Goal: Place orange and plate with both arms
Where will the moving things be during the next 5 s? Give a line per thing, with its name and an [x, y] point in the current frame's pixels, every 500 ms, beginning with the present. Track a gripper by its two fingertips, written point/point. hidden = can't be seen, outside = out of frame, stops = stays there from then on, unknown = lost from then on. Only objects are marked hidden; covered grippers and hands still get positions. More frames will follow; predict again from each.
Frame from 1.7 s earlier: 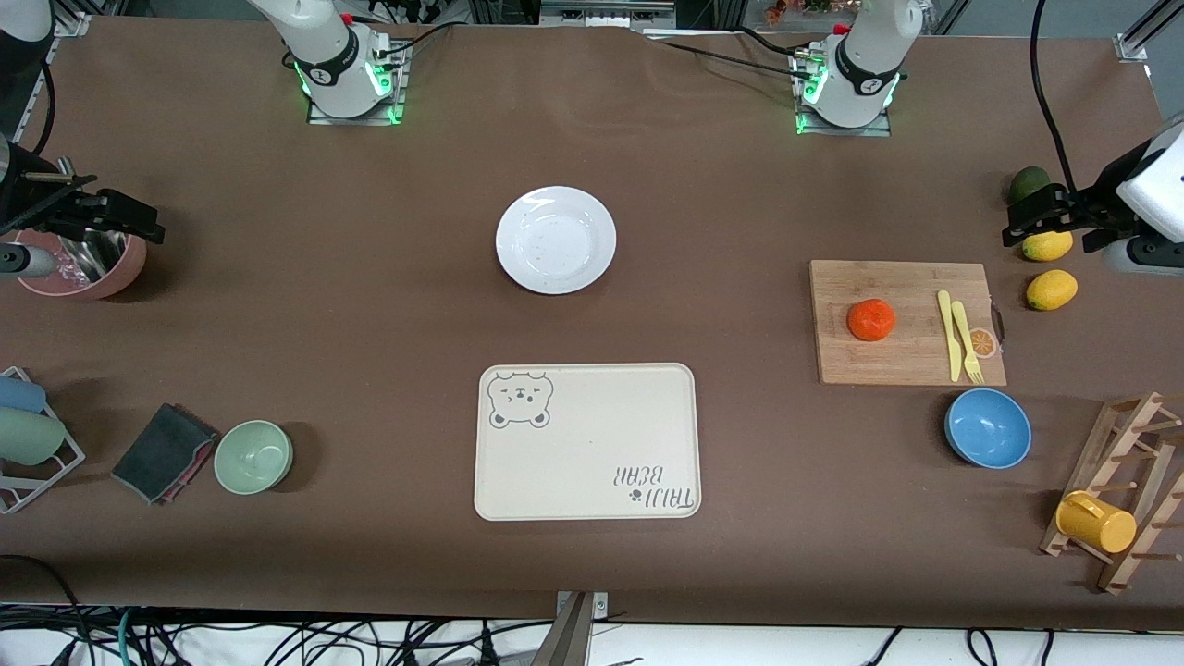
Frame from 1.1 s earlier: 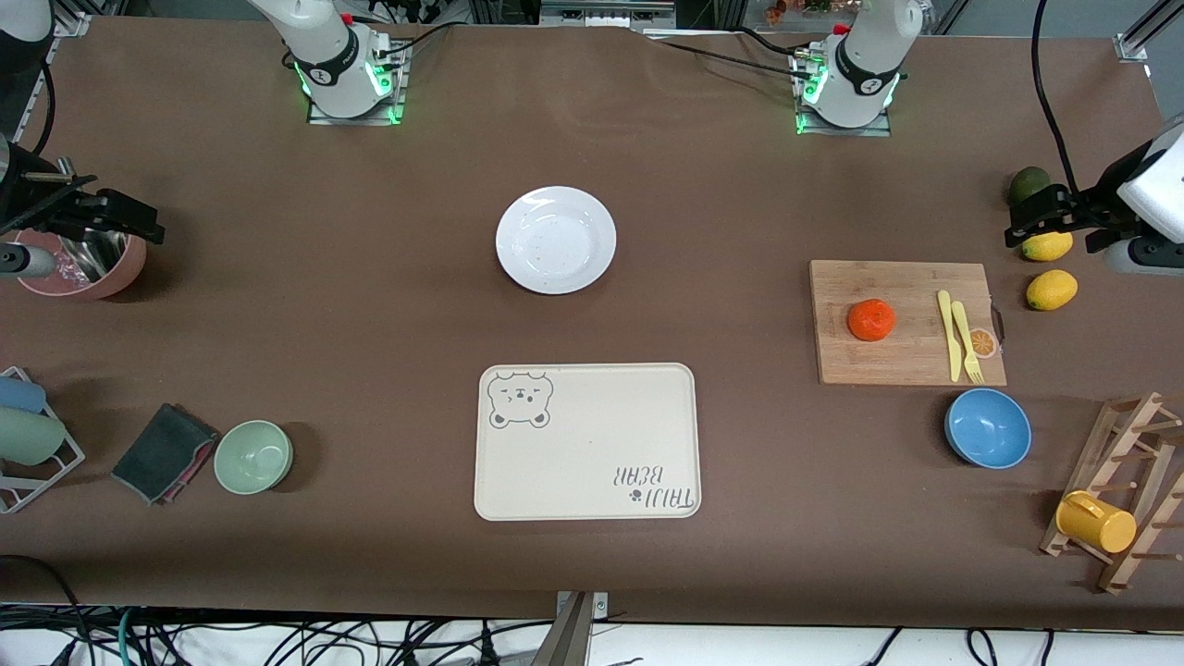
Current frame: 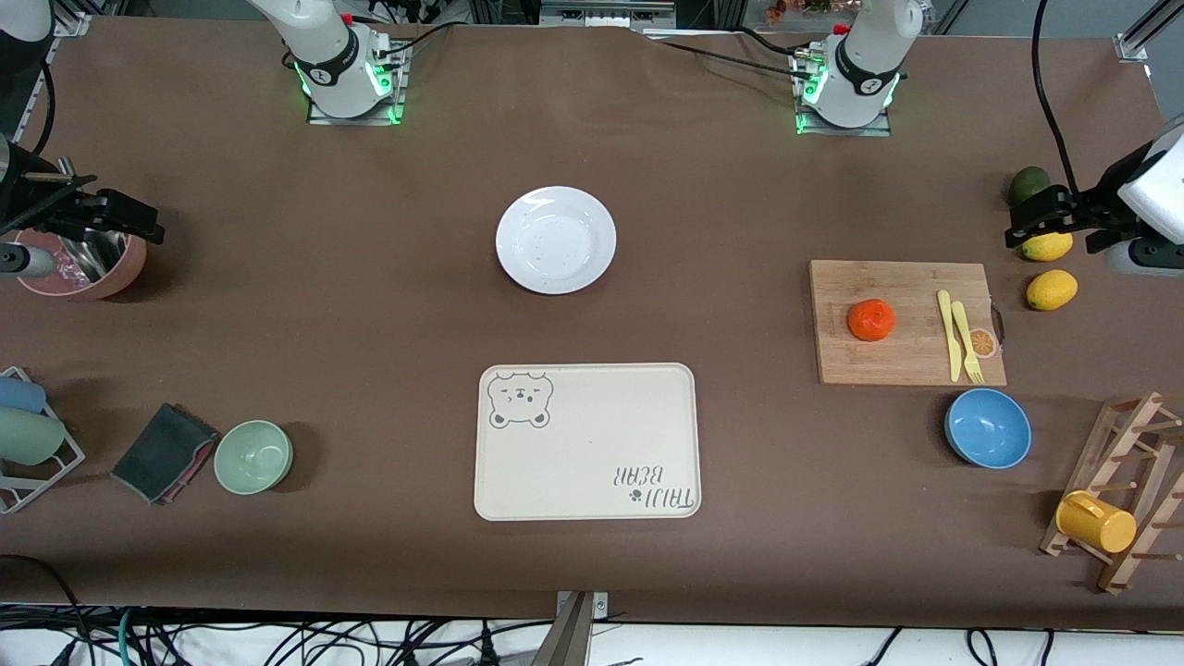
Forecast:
orange: [871, 320] [871, 320] [871, 320] [871, 320] [871, 320] [871, 320] [871, 320] [871, 320] [812, 308] [749, 296] [696, 285]
robot's left gripper: [1011, 239]/[1085, 245] [1011, 240]/[1085, 245] [974, 226]/[1043, 235] [893, 275]/[950, 286] [862, 301]/[913, 312] [855, 308]/[904, 318] [851, 315]/[898, 324] [848, 320]/[893, 328] [852, 322]/[888, 328] [786, 318]/[822, 325] [659, 285]/[695, 288]

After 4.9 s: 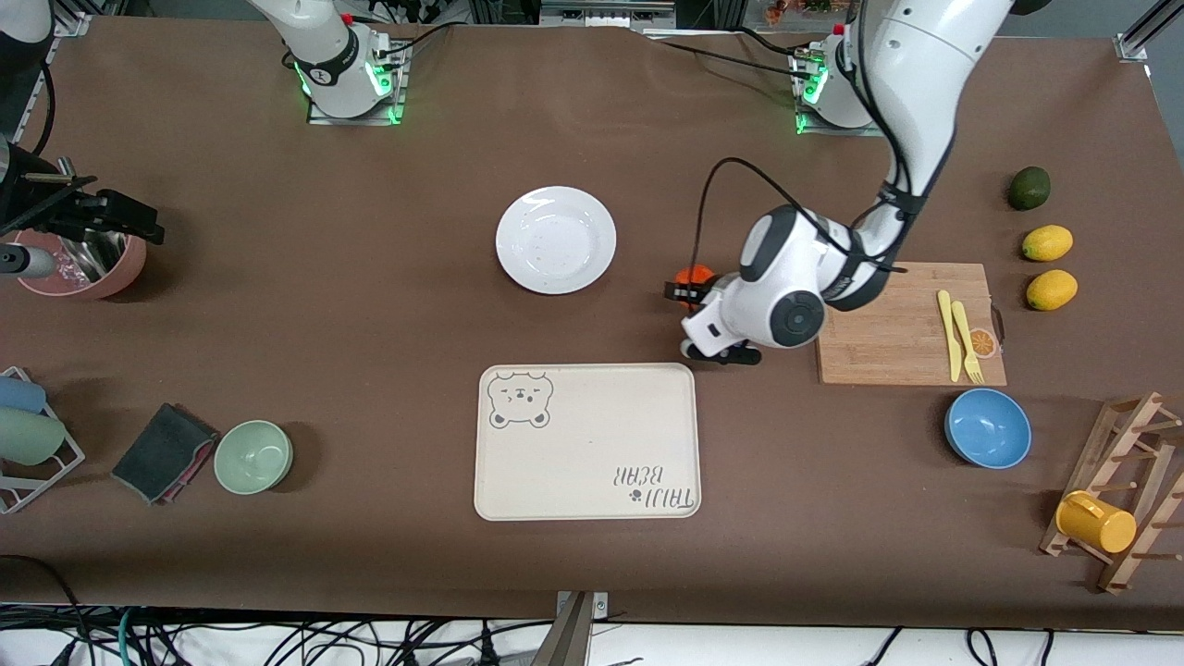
orange: [696, 285] hidden hidden hidden [566, 244] stops
robot's left gripper: [670, 287]/[706, 291] [584, 241]/[620, 239] [542, 232]/[577, 226] [546, 244]/[582, 237] [557, 266]/[602, 252] [719, 327]/[770, 312] [887, 369]/[942, 363] [982, 351]/[1043, 345] [991, 313]/[1057, 309] [986, 263]/[1056, 258] [999, 233]/[1073, 230]
robot's right gripper: [86, 234]/[157, 237] [85, 234]/[157, 237] [85, 234]/[157, 237] [85, 234]/[157, 237] [85, 234]/[157, 236] [132, 229]/[194, 226] [256, 210]/[302, 201] [363, 263]/[385, 243] [427, 293]/[443, 268] [482, 295]/[498, 267] [497, 284]/[514, 255]

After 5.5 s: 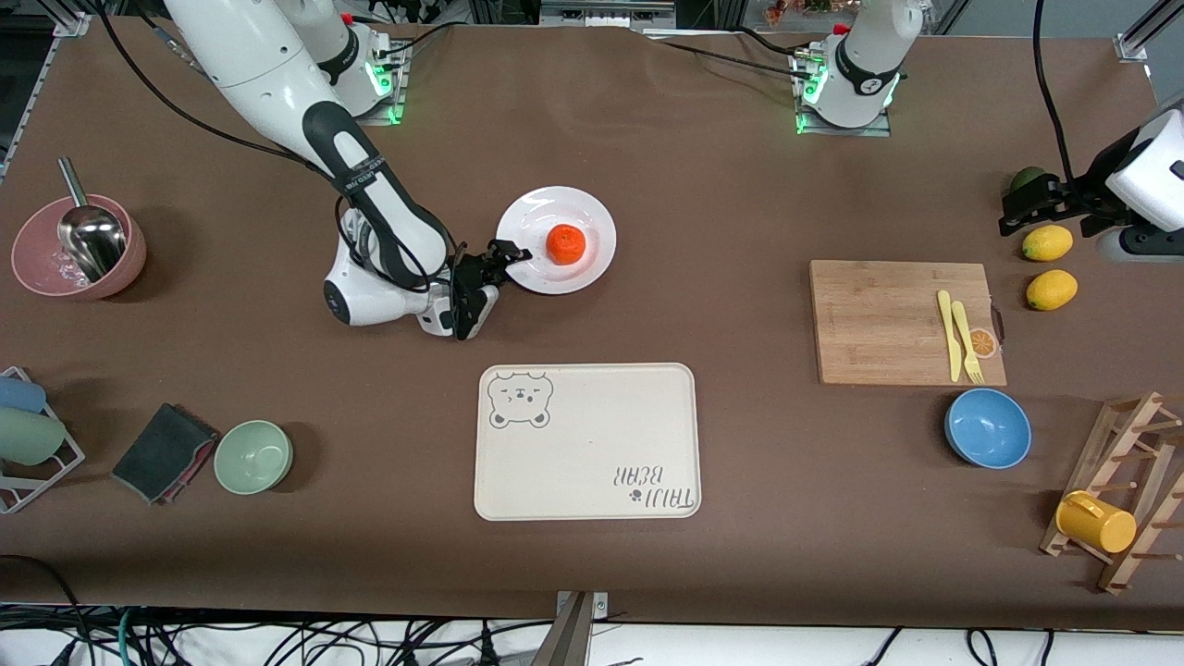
orange: [566, 244] [570, 242] [576, 295] [581, 348] [587, 398] [595, 420] [603, 440] stops
white plate: [555, 239] [559, 238] [565, 289] [572, 340] [578, 389] [587, 411] [596, 433] stops
robot's right gripper: [516, 273]/[527, 254] [524, 262]/[525, 260] [519, 262]/[520, 260] [513, 312]/[514, 311] [532, 404]/[533, 403] [550, 425]/[551, 425] [537, 438]/[556, 429] [502, 450]/[538, 420] [416, 435]/[455, 397] [249, 371]/[304, 341] [139, 286]/[212, 268]

